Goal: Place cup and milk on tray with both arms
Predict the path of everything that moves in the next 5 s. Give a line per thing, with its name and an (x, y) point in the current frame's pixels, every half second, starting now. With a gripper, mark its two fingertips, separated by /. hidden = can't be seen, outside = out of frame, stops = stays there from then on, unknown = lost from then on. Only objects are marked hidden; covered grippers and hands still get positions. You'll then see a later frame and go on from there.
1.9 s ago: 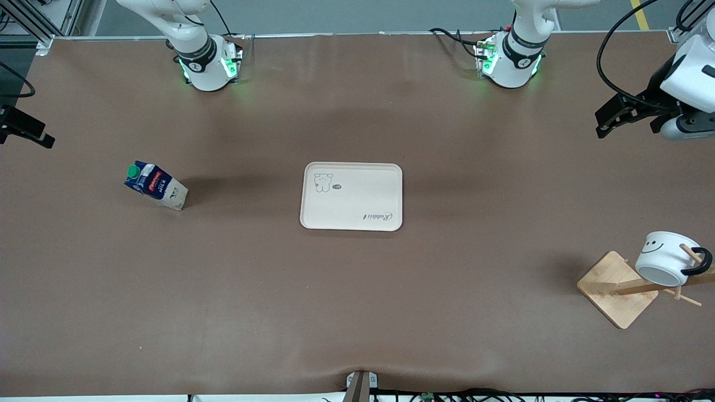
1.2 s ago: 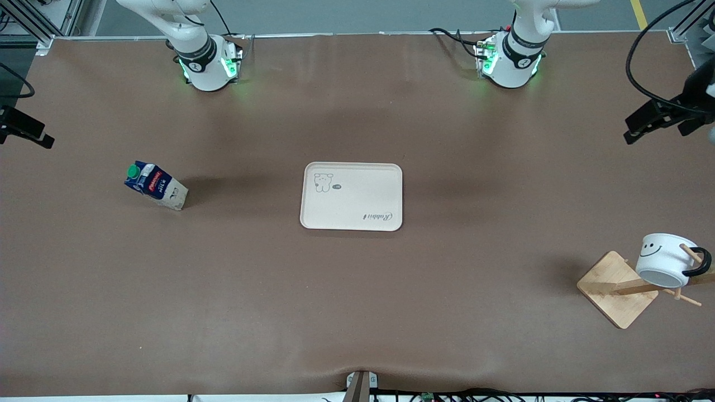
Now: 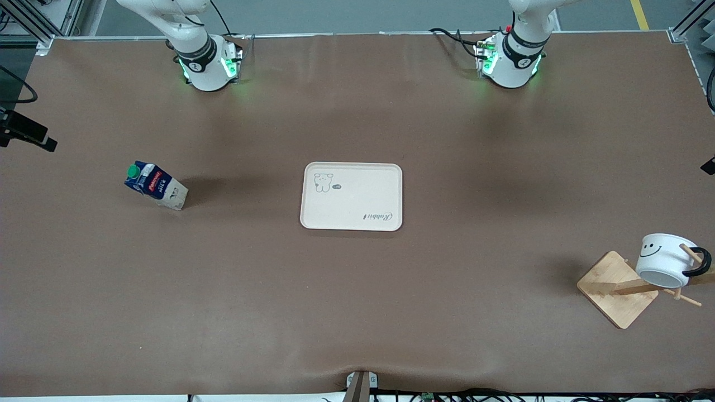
white smiley mug: (669, 259) (669, 259) (669, 259) (669, 259) (669, 259) (672, 263) (666, 256) (653, 250) (621, 232) (561, 222) (502, 203)
robot's left gripper: (706, 171)/outside (698, 192)/(705, 175) (683, 213)/(701, 201) (659, 234)/(679, 227) (655, 241)/(673, 237) (655, 251)/(668, 249) (649, 256)/(652, 256) (637, 250)/(639, 250) (603, 227)/(606, 227) (546, 218)/(548, 218) (492, 197)/(495, 196)
robot's right gripper: (9, 143)/(53, 147) (9, 143)/(53, 147) (9, 143)/(53, 147) (9, 143)/(53, 147) (10, 143)/(53, 148) (10, 143)/(54, 148) (20, 151)/(62, 155) (17, 151)/(60, 155) (17, 151)/(60, 155) (26, 157)/(67, 162) (38, 165)/(78, 169)

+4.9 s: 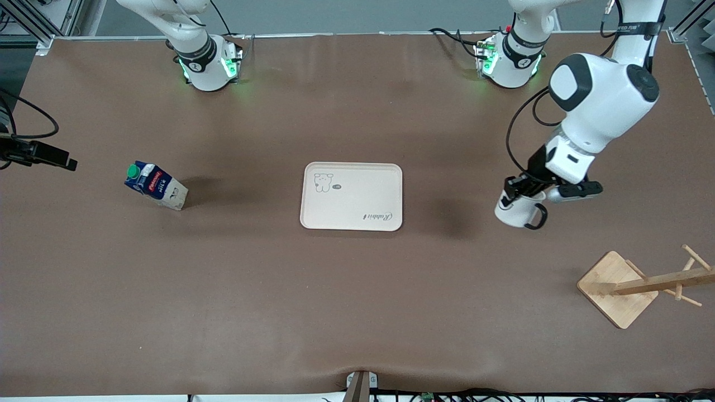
white smiley mug: (518, 210) (463, 185) (426, 170) hidden hidden hidden hidden hidden (387, 176) stops
blue and white milk carton: (156, 185) (156, 185) (156, 185) (156, 185) (156, 185) (156, 185) (156, 185) (152, 182) (155, 181) (207, 194) (273, 190)
robot's left gripper: (505, 204)/(507, 204) (449, 179)/(452, 178) (413, 162)/(415, 161) (378, 157)/(380, 156) (363, 180)/(365, 179) (367, 183)/(369, 182) (370, 180)/(372, 179) (363, 187)/(381, 176) (391, 199)/(423, 187) (464, 194)/(503, 184) (544, 177)/(591, 170)
robot's right gripper: (33, 162)/(73, 166) (48, 171)/(87, 175) (61, 186)/(98, 191) (80, 196)/(114, 201) (104, 184)/(135, 190) (116, 168)/(145, 179) (124, 169)/(152, 181) (136, 170)/(152, 177) (123, 163)/(143, 169) (184, 179)/(205, 183) (260, 175)/(280, 181)

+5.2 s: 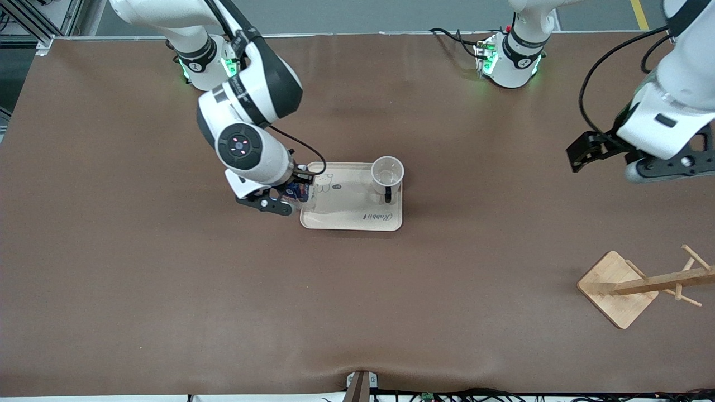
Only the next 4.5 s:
blue and white milk carton: (299, 189) (317, 186) stops
robot's left gripper: (575, 168)/(624, 162) (590, 150)/(644, 145) (607, 128)/(658, 124) (606, 121)/(657, 116) (605, 122)/(656, 117) (608, 122)/(659, 117) (611, 125)/(662, 120) stops
robot's right gripper: (283, 174)/(303, 180) (299, 175)/(319, 179) (304, 170)/(330, 173) (298, 172)/(331, 176) (283, 173)/(317, 178) (231, 188)/(269, 190) (148, 188)/(190, 192) (81, 176)/(123, 178) (79, 152)/(116, 155) (31, 149)/(75, 152)

